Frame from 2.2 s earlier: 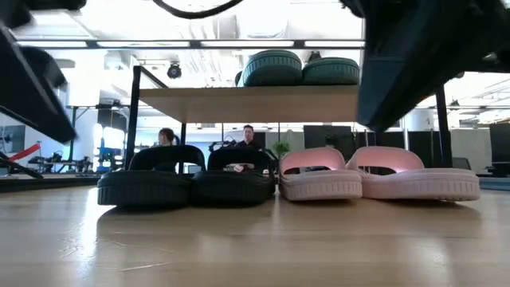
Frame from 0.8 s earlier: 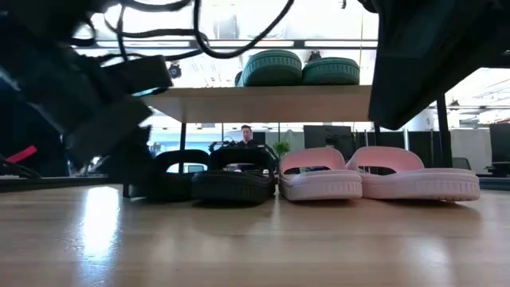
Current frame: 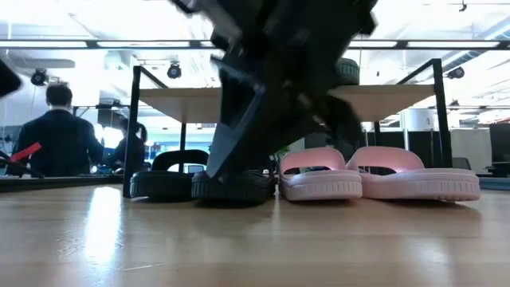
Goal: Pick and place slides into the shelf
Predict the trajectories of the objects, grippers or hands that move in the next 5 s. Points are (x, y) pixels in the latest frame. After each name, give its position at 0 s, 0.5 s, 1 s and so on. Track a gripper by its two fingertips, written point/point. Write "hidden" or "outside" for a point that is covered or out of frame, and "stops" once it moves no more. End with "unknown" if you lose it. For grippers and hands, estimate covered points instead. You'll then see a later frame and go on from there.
pink slide sandal: (409, 176) (409, 176) (409, 176) (407, 176) (406, 176) (387, 175) (382, 175) stops
robot's left gripper: outside outside outside outside outside outside outside outside outside outside (149, 4)/(149, 3)
robot's right gripper: (216, 172)/(220, 174) (219, 189)/(222, 189) (305, 173)/(308, 173) (302, 182)/(305, 181) (451, 183)/(454, 182) (410, 194)/(412, 193) (441, 135)/(443, 136) outside outside outside (415, 44)/(415, 44)

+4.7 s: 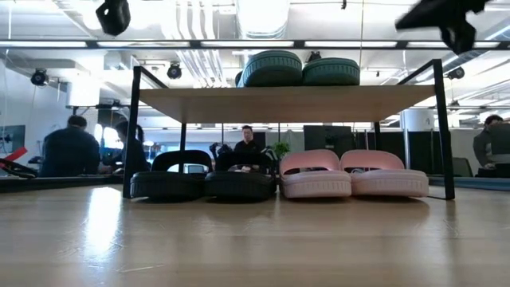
robot's left gripper: outside (142, 26)/(142, 25) (119, 36)/(119, 35) (119, 38)/(119, 37) (105, 17)/(105, 17) (108, 64)/(108, 64) (112, 70)/(112, 70) (112, 68)/(112, 68) stops
robot's right gripper: (394, 25)/(394, 25) (414, 42)/(414, 42) (412, 56)/(413, 56) (400, 16)/(400, 16) outside (425, 16)/(425, 16) (416, 42)/(416, 43) (416, 43)/(416, 43) (414, 39)/(413, 39) (412, 47)/(412, 47) (407, 61)/(406, 61)

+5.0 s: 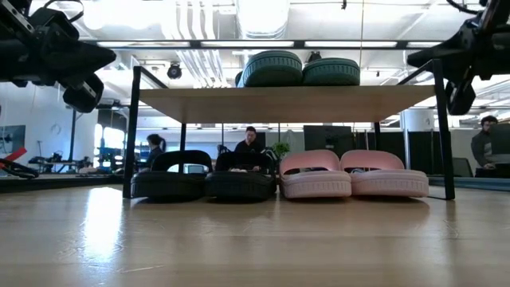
robot's right gripper: (407, 61)/(406, 61) (413, 58)/(413, 59) (419, 56)/(419, 56) (421, 45)/(421, 45) (415, 60)/(414, 60) (420, 56)/(420, 57) stops

